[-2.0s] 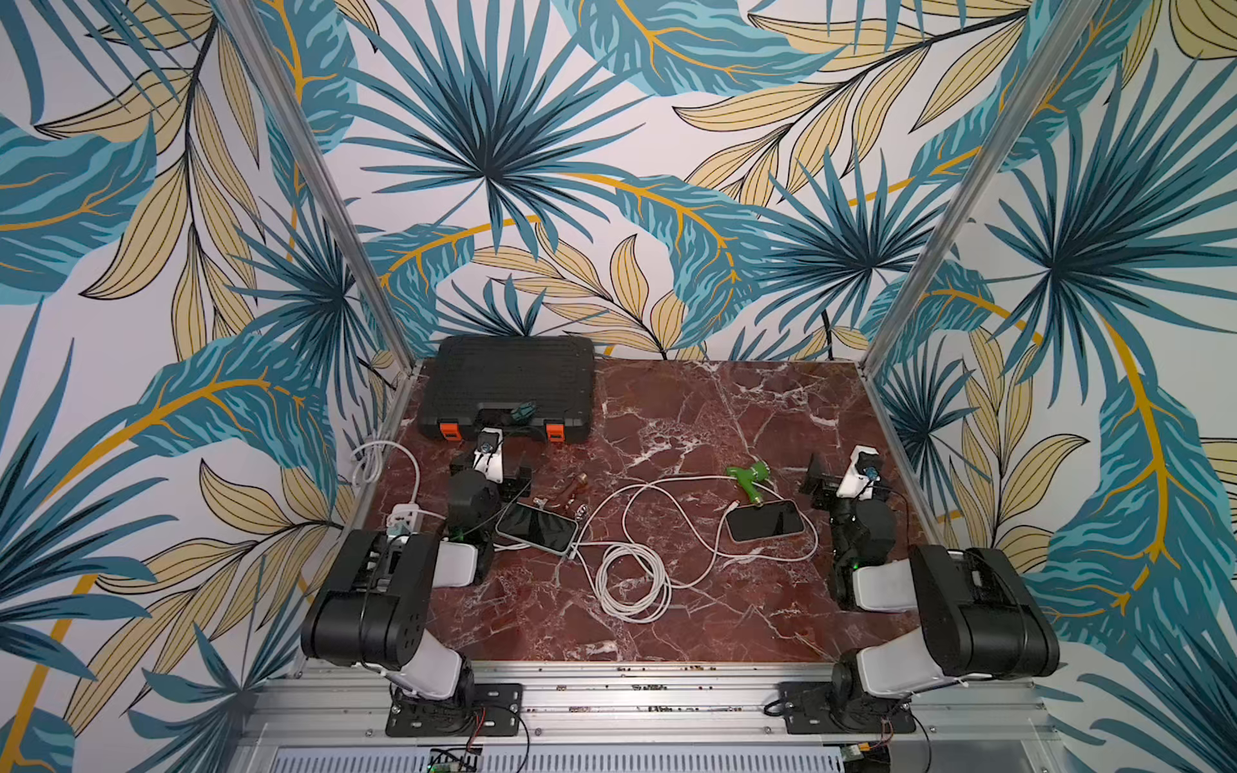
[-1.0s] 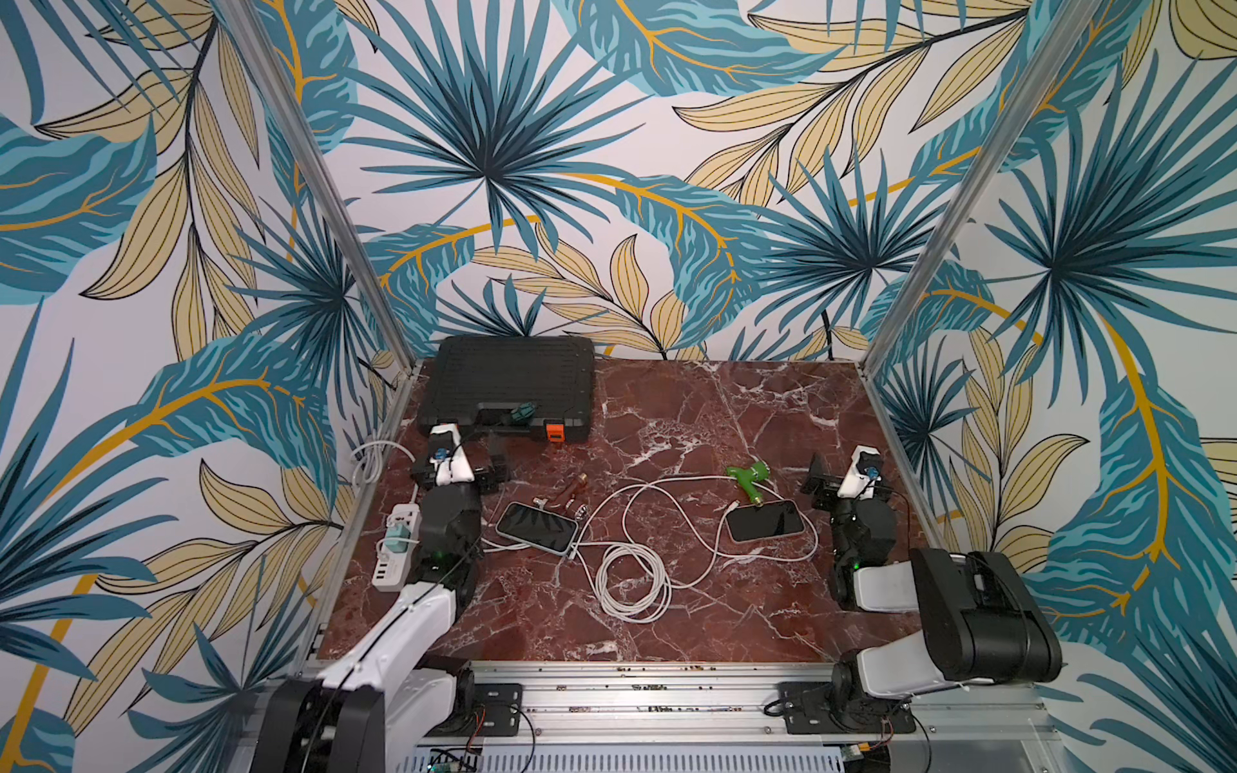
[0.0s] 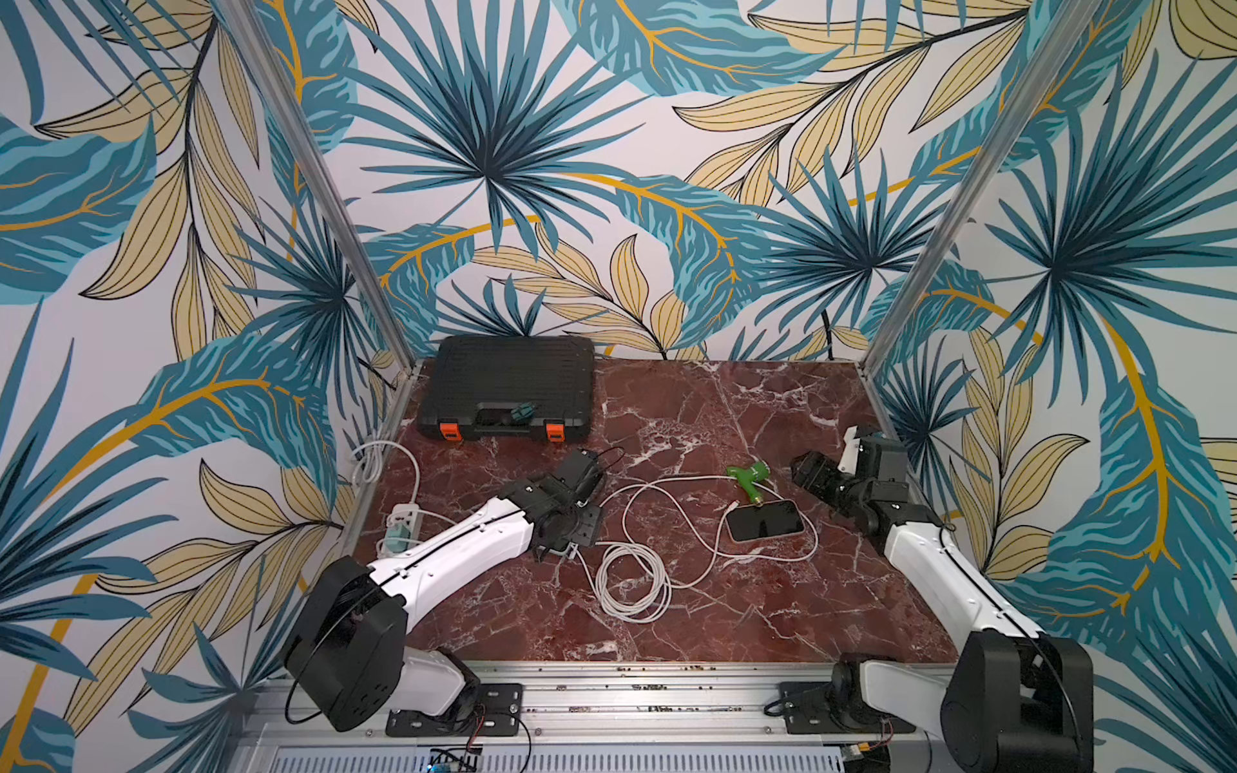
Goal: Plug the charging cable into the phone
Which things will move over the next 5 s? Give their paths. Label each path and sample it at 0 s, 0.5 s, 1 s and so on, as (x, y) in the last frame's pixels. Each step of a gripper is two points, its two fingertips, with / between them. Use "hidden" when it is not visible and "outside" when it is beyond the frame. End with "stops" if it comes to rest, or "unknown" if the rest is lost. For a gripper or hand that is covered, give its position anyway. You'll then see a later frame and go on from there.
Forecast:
white charging cable: (669, 533) (669, 533) (669, 533) (669, 533) (669, 533) (669, 533) (672, 527) (675, 522) (675, 509) (676, 516) (678, 522)
left gripper: (553, 502)/(605, 483) (560, 531)/(597, 527) (562, 542)/(592, 542) (567, 543)/(589, 546) (572, 543)/(580, 545) (572, 541)/(578, 543) (586, 504)/(592, 506) (593, 460)/(599, 462) (606, 400)/(612, 404) (618, 414)/(622, 419) (620, 436)/(624, 442)
right gripper: (798, 456)/(804, 485) (781, 466)/(791, 497) (779, 467)/(788, 497) (777, 469)/(787, 500) (777, 470)/(787, 501) (777, 470)/(787, 501) (748, 440)/(736, 460) (711, 427)/(692, 462) (713, 393)/(694, 429) (705, 390)/(695, 424) (680, 410)/(675, 432)

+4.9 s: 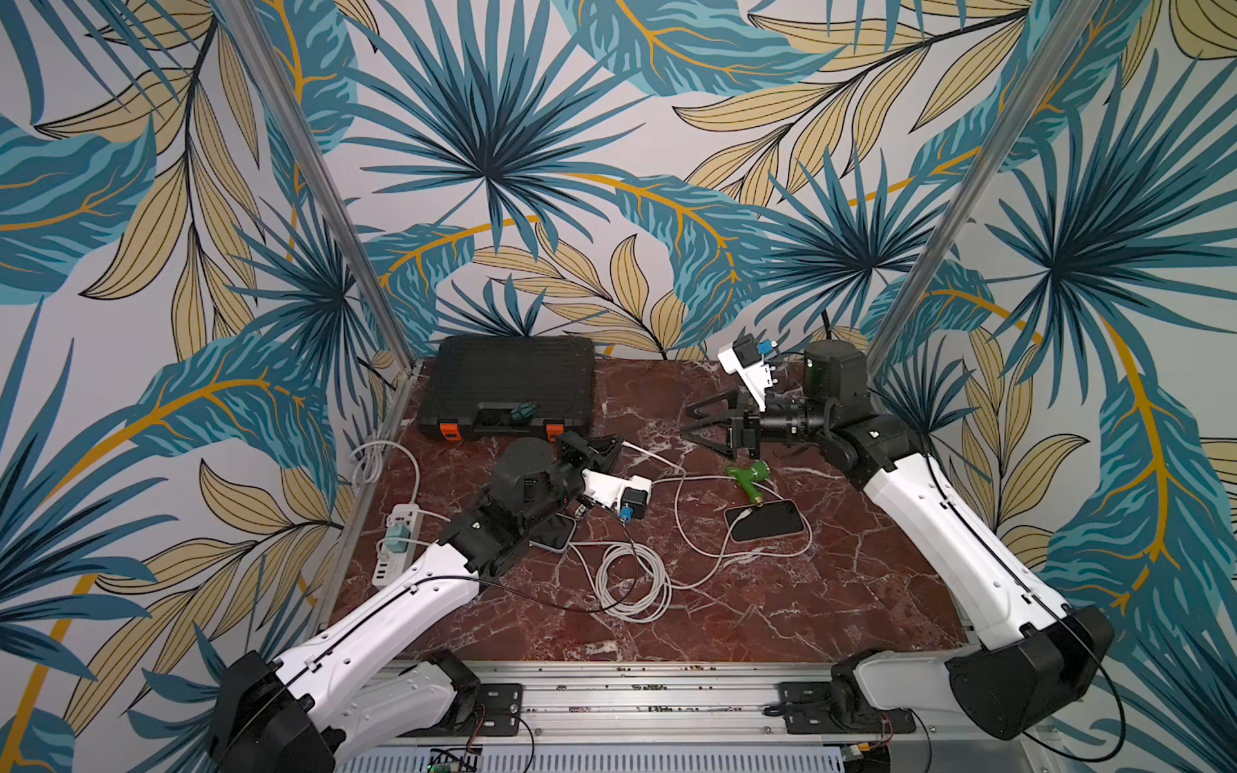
left gripper: (618, 437)/(622, 443) (626, 432)/(630, 438) (631, 430)/(635, 435) (632, 429)/(636, 435) (628, 415)/(641, 440) (573, 423)/(605, 436) (598, 434)/(626, 438) (646, 434)/(662, 444) (658, 433)/(669, 446) stops
right gripper: (684, 408)/(678, 433) (663, 417)/(663, 430) (647, 425)/(651, 433) (644, 430)/(646, 435) (644, 430)/(646, 435) (661, 430)/(663, 436) (683, 441)/(684, 447) (685, 449)/(685, 455) (678, 450)/(678, 456) (674, 452)/(674, 458) (674, 447)/(670, 465)

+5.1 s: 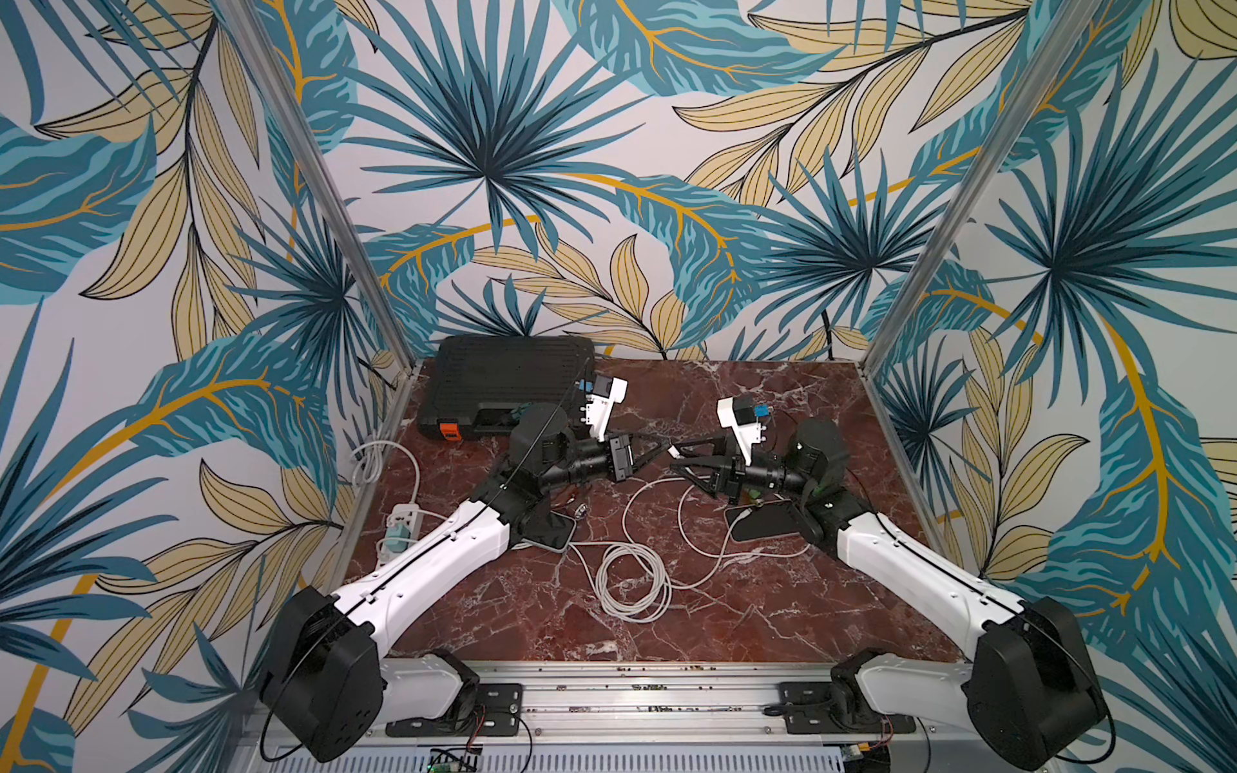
left gripper: (667, 439)/(669, 444) (671, 448)/(673, 454) (668, 448)/(670, 454) (667, 448)/(669, 454) (666, 448)/(669, 455) (661, 446)/(668, 457) (632, 441)/(646, 453) (549, 495)/(571, 518) (547, 501)/(531, 540) (541, 503)/(520, 547) (537, 504)/(516, 550)

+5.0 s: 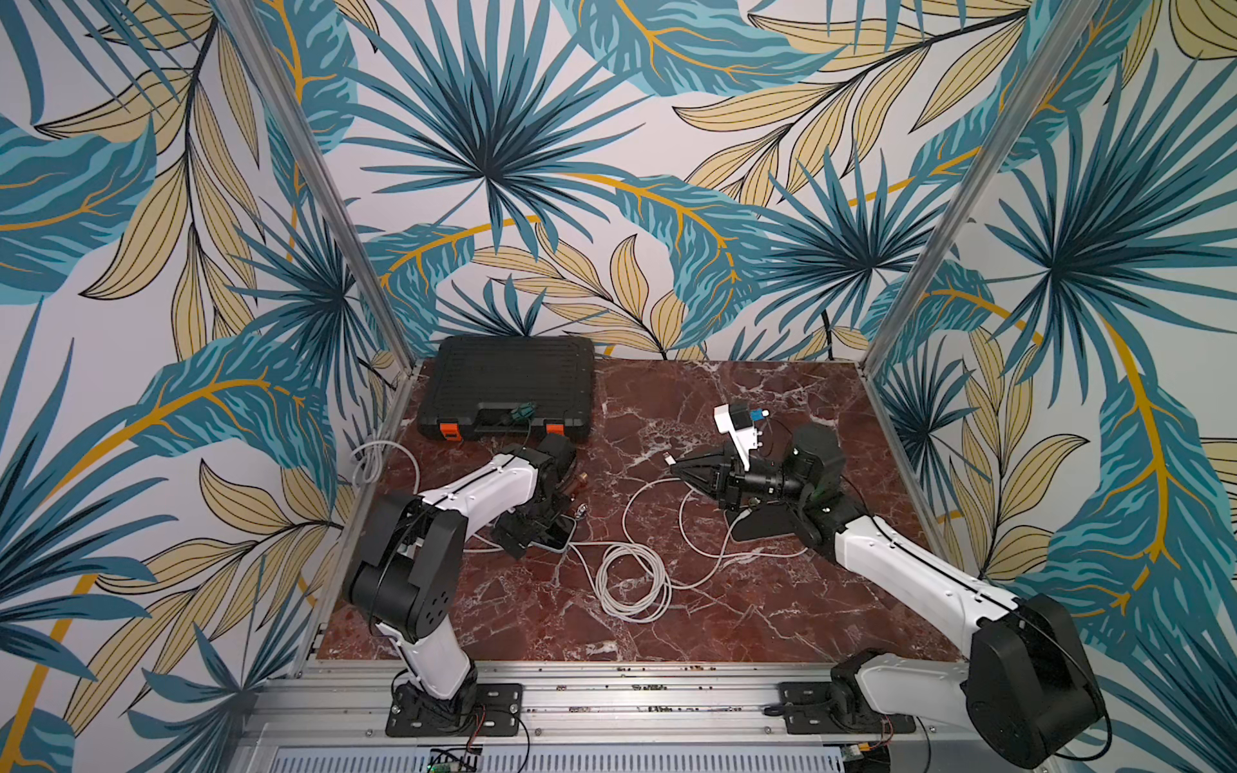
black phone with light rim: (537, 526) (537, 526) (537, 526) (537, 526) (537, 524) (541, 510) (560, 468) (574, 459) stops
left gripper: (537, 504)/(516, 551) (536, 506)/(518, 546) (535, 507)/(519, 544) (535, 508)/(522, 541) (536, 507)/(522, 538) (545, 493)/(526, 523) (569, 452)/(546, 478) (584, 443)/(560, 470) stops
right gripper: (673, 462)/(673, 468) (673, 463)/(673, 469) (673, 464)/(673, 470) (673, 464)/(673, 470) (673, 464)/(673, 470) (669, 468)/(669, 473) (651, 485)/(649, 491) (630, 494)/(628, 500) (619, 494)/(617, 500) stops

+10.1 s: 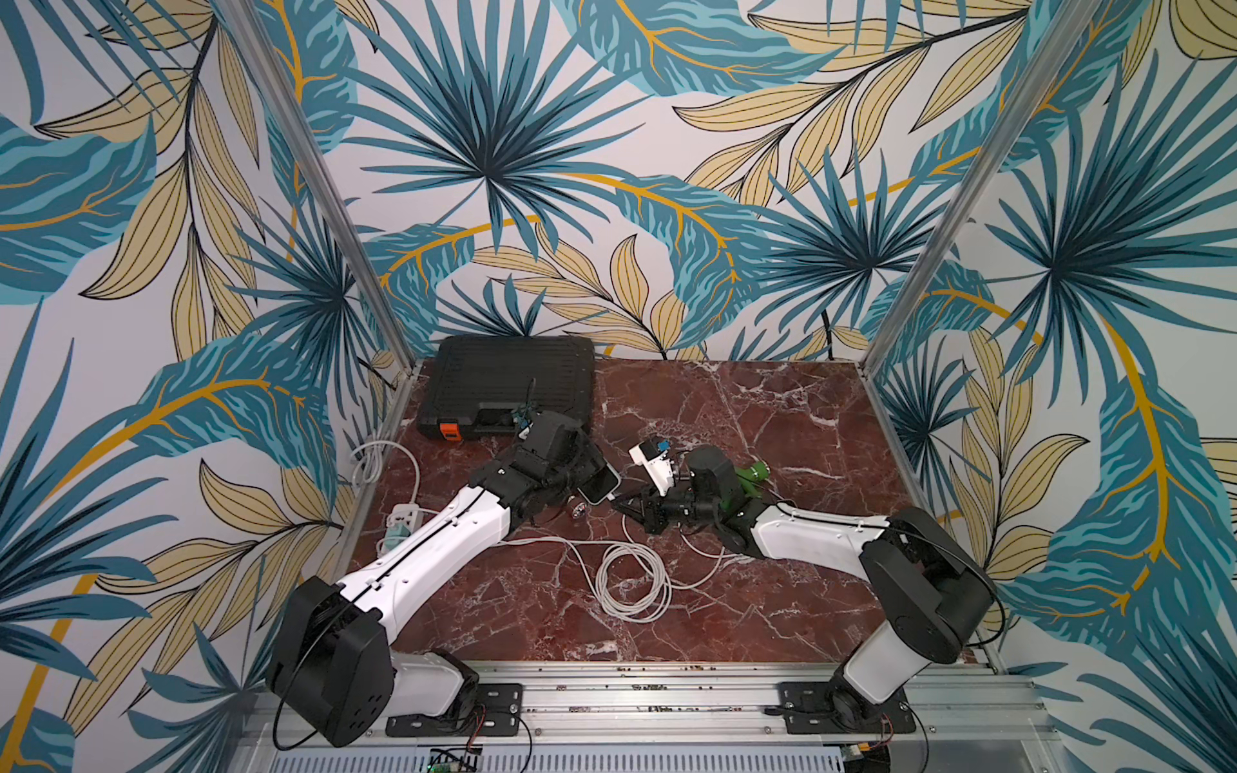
black phone with light rim: (586, 470) (590, 470) (619, 438) (621, 452) stops
left gripper: (597, 456)/(572, 481) (603, 456)/(574, 477) (638, 430)/(600, 435) (641, 445)/(602, 445) (646, 447)/(598, 447) (684, 462)/(645, 475) (735, 489)/(723, 521) (739, 512)/(721, 541) (736, 530)/(725, 551) (731, 510)/(727, 518) (733, 448)/(733, 456)
right gripper: (613, 499)/(611, 504) (626, 475)/(618, 501) (676, 478)/(662, 499) (682, 489)/(669, 508) (683, 490)/(670, 509) (718, 482)/(708, 505) (772, 469)/(766, 498) (780, 483)/(772, 511) (783, 489)/(775, 516) (788, 482)/(774, 503) (798, 466)/(773, 475)

